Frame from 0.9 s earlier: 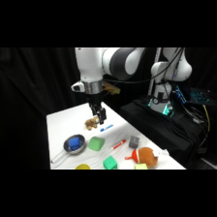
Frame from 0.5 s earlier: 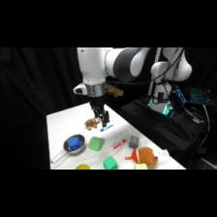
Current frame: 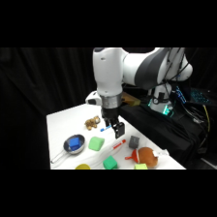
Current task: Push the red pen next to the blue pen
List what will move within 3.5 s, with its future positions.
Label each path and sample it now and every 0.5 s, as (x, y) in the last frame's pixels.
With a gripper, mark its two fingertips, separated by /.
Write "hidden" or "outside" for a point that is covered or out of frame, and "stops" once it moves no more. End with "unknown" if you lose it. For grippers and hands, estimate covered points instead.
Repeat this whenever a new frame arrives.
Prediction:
red pen: (118, 145) (118, 145) (118, 145) (118, 145) (115, 141) (110, 135) (107, 135) (107, 134)
blue pen: (106, 128) (106, 128) (106, 128) (106, 128) (106, 127) (106, 127) (104, 125) (103, 124)
black robot gripper: (108, 126)/(117, 138) (115, 137)/(126, 150) (120, 146)/(131, 161) (121, 149)/(131, 164) (118, 145)/(126, 158) (112, 136)/(119, 146) (104, 125)/(108, 132) (99, 115)/(103, 121)

